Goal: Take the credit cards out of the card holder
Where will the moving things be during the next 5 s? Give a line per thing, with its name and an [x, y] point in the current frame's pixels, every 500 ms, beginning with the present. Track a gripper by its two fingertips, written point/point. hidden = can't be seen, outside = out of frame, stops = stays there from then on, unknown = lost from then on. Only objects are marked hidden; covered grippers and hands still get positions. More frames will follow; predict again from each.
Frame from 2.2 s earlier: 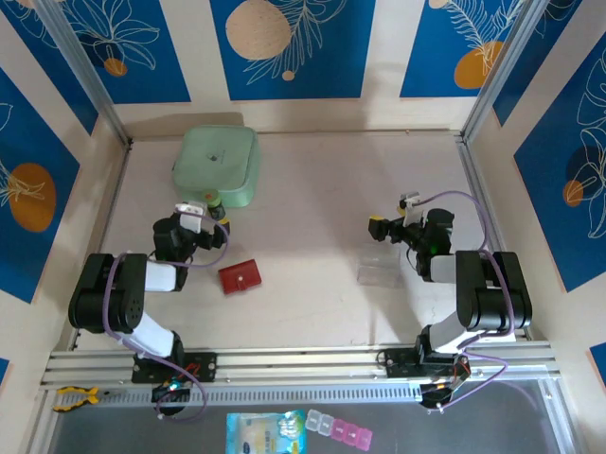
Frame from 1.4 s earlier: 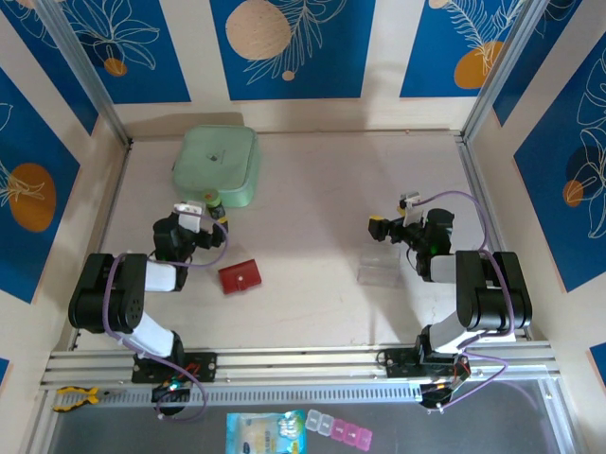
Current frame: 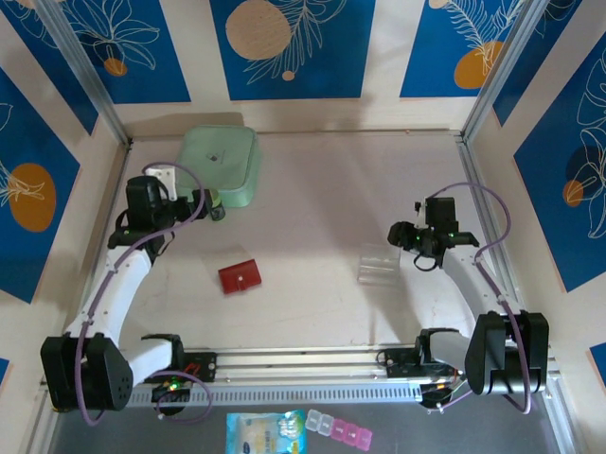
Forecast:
clear plastic card stand: [379, 265] [379, 265] [378, 263] [367, 262] [339, 227] [321, 205] [323, 205] [325, 206] stops
robot's left gripper: [169, 197]/[203, 193] [171, 207]/[205, 206] stops
robot's right gripper: [406, 229]/[422, 235] [411, 248]/[418, 251] [410, 248]/[413, 249] [401, 241]/[402, 241] [363, 202]/[363, 202] [347, 185]/[347, 185] [349, 186]/[350, 186] [350, 187]/[353, 187] [352, 187]/[355, 187] stops

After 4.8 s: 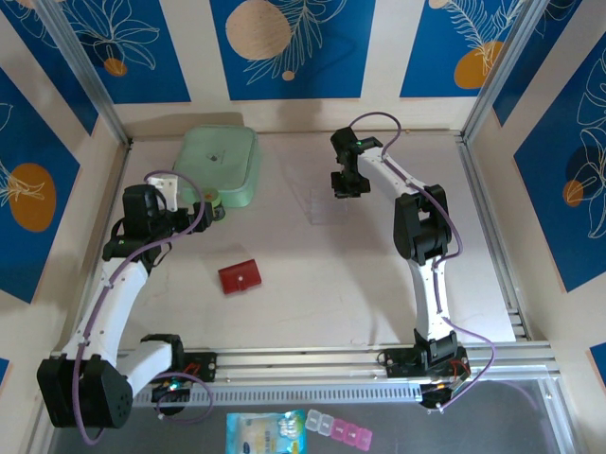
red card holder: [240, 276] [240, 276] [240, 276] [240, 276] [245, 281] [256, 282] [287, 271] [304, 271] stops
robot's left gripper: [170, 207]/[205, 206] [178, 210]/[211, 209] [222, 236]/[251, 237] [231, 263]/[259, 265] [230, 287]/[260, 294] [240, 284]/[264, 288] [277, 271]/[301, 274] [292, 276]/[319, 278] [294, 278]/[322, 277] [284, 272]/[304, 267] [286, 276]/[293, 273]
robot's right gripper: [354, 189]/[358, 188] [352, 186]/[360, 185] [345, 197]/[357, 197] [346, 206]/[359, 207] [343, 209]/[358, 209] [345, 214]/[360, 215] [355, 216]/[369, 217] [357, 225]/[371, 226] [349, 224]/[363, 225] [332, 236]/[346, 237] [318, 256]/[329, 256]

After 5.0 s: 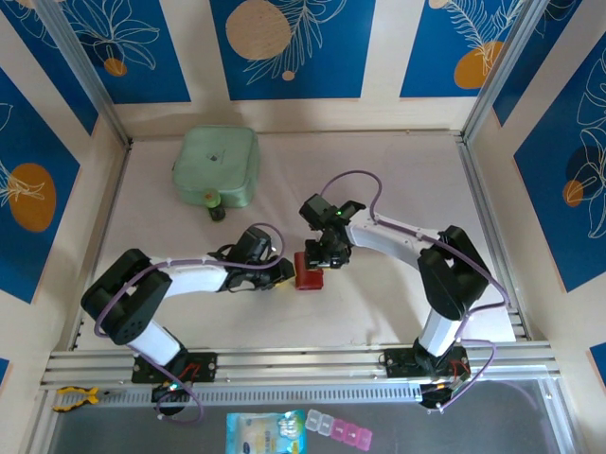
robot's left gripper: [286, 276]/[293, 273] [295, 269]/[297, 268] [300, 271]/[301, 270] [299, 272]/[300, 272] [298, 273]/[299, 272] [295, 273]/[300, 271] [290, 272]/[296, 269] [288, 268]/[295, 265] [273, 259]/[283, 254] [259, 259]/[270, 252] [256, 258]/[268, 251]
robot's right gripper: [318, 256]/[329, 256] [316, 258]/[326, 258] [316, 259]/[327, 258] [320, 258]/[324, 258] [324, 256]/[324, 256] [335, 256]/[342, 257] [331, 259]/[340, 260] [335, 262]/[336, 262] [340, 253]/[341, 254] [328, 245]/[328, 245] [314, 244]/[315, 244]

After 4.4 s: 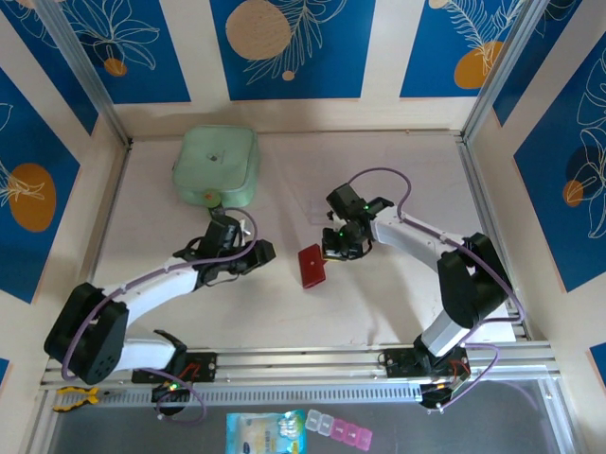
red card holder: [312, 266] [304, 267] [297, 267] [295, 268] [300, 268] [307, 269] stops
robot's left gripper: [261, 258]/[273, 252] [256, 258]/[268, 251] [258, 261]/[270, 254] [269, 267]/[275, 264] [283, 270]/[284, 270] [281, 274]/[281, 273] stops
robot's right gripper: [334, 248]/[334, 248] [315, 243]/[315, 243] [310, 241]/[310, 241] [314, 241]/[314, 241] [335, 246]/[336, 246] [349, 255]/[350, 255] [352, 260]/[355, 260] [359, 249]/[367, 249] [327, 242]/[337, 242] [332, 259]/[348, 258] [331, 262]/[350, 260]

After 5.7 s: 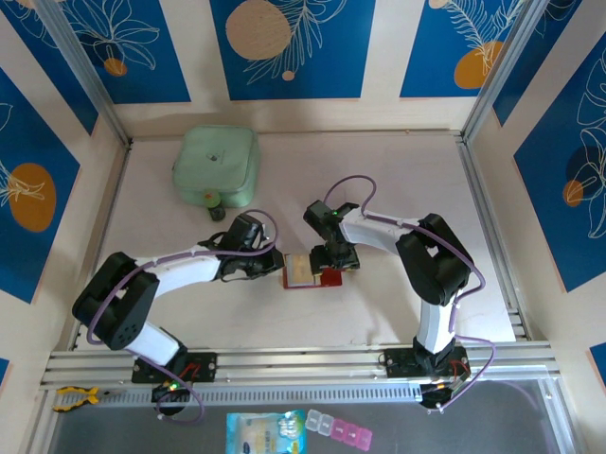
robot's right gripper: [327, 261]/[352, 258] [331, 257]/[357, 253] [336, 254]/[362, 249] [337, 257]/[365, 252] [336, 258]/[364, 254] [336, 258]/[364, 254] [333, 248]/[358, 247] [322, 248]/[329, 249] [325, 256]/[327, 256] stops

